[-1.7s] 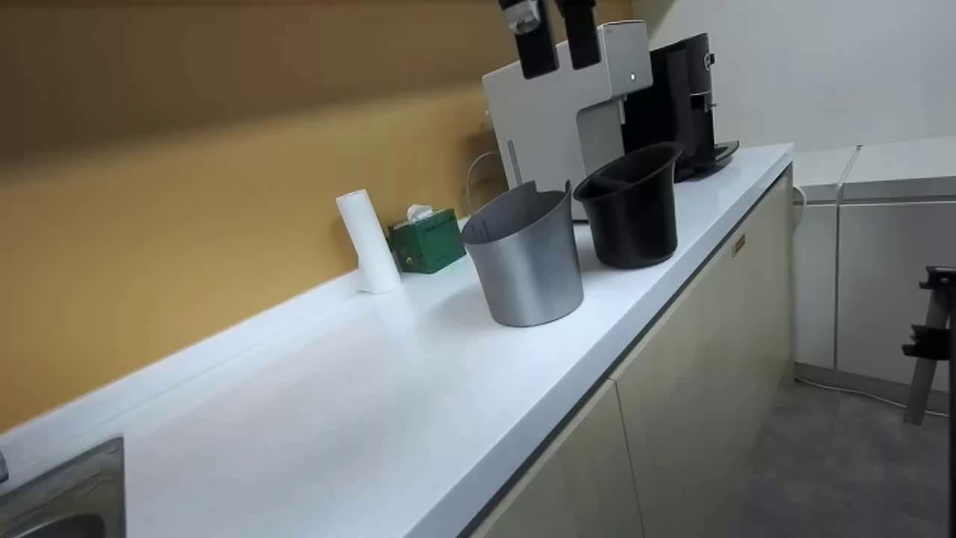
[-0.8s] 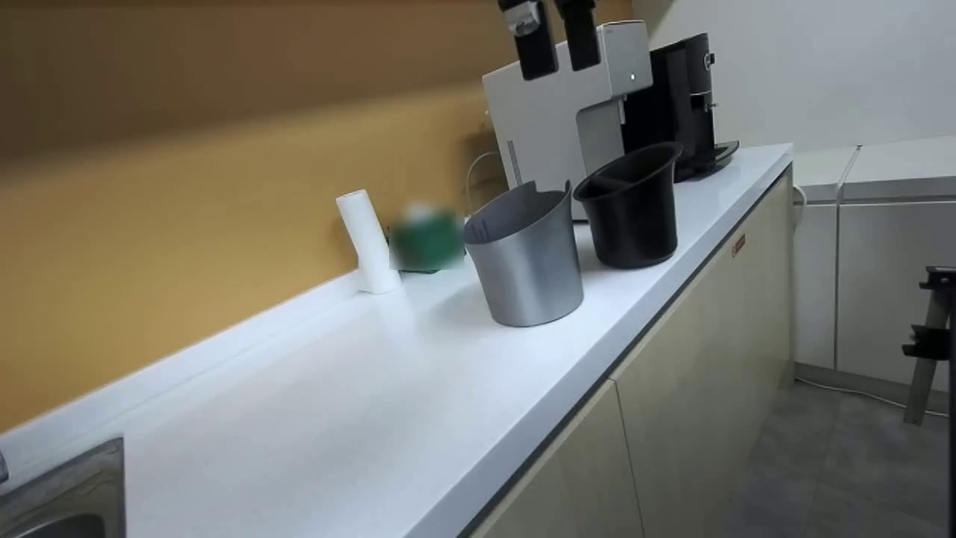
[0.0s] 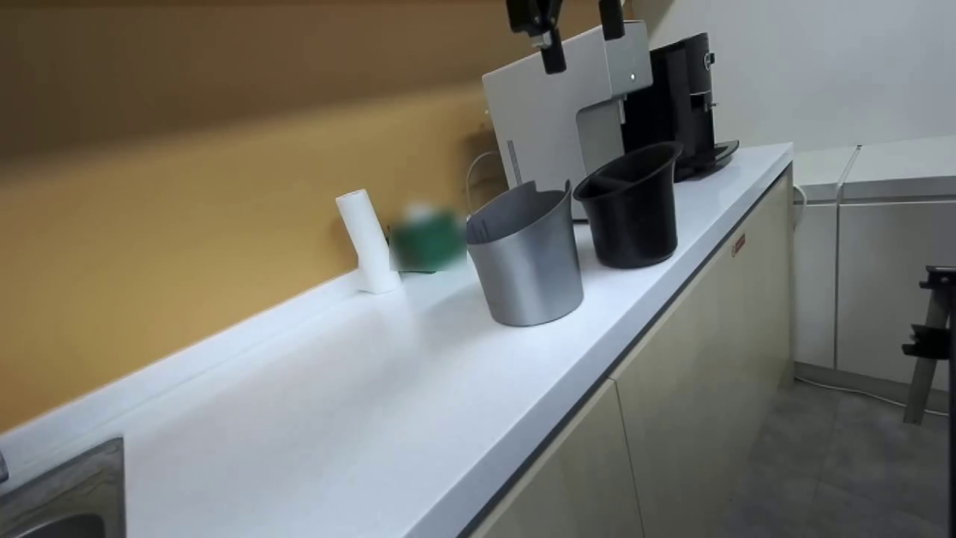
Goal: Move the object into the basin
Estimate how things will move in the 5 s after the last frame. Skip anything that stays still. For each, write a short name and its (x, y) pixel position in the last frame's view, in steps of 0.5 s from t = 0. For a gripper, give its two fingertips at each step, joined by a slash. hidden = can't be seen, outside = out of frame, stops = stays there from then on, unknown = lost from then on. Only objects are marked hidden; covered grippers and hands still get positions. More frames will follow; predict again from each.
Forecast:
gripper: (613, 38)/(560, 71) (645, 49)/(581, 73) (634, 50)/(567, 79) (649, 71)/(584, 100) (670, 85)/(607, 113) (665, 96)/(605, 124) (661, 108)/(608, 140) (653, 127)/(609, 159) (639, 146)/(597, 176) (638, 162)/(593, 188) (642, 175)/(596, 200)

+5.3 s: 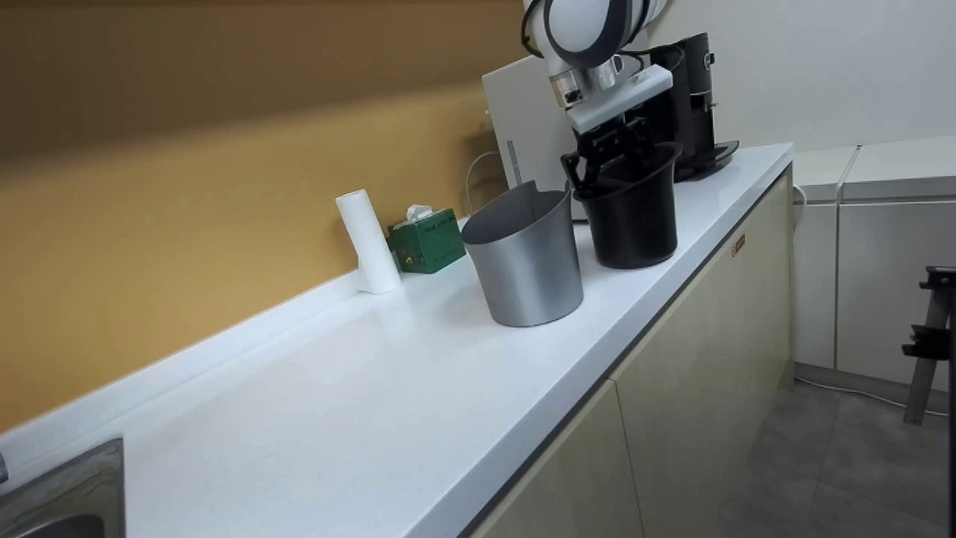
black plastic bucket: (629, 206) (631, 202) (635, 179) (631, 112) (563, 78) (511, 113) (503, 149) (503, 169) (506, 185) (508, 198) (513, 207)
gripper: (641, 185)/(601, 206) (625, 199)/(608, 207) (615, 193)/(614, 194) (606, 131)/(606, 131) (541, 95)/(541, 95) (487, 127)/(487, 127) (480, 166)/(480, 166) (482, 182)/(482, 182) (483, 200)/(483, 200) (481, 215)/(481, 215) (486, 218)/(484, 219)

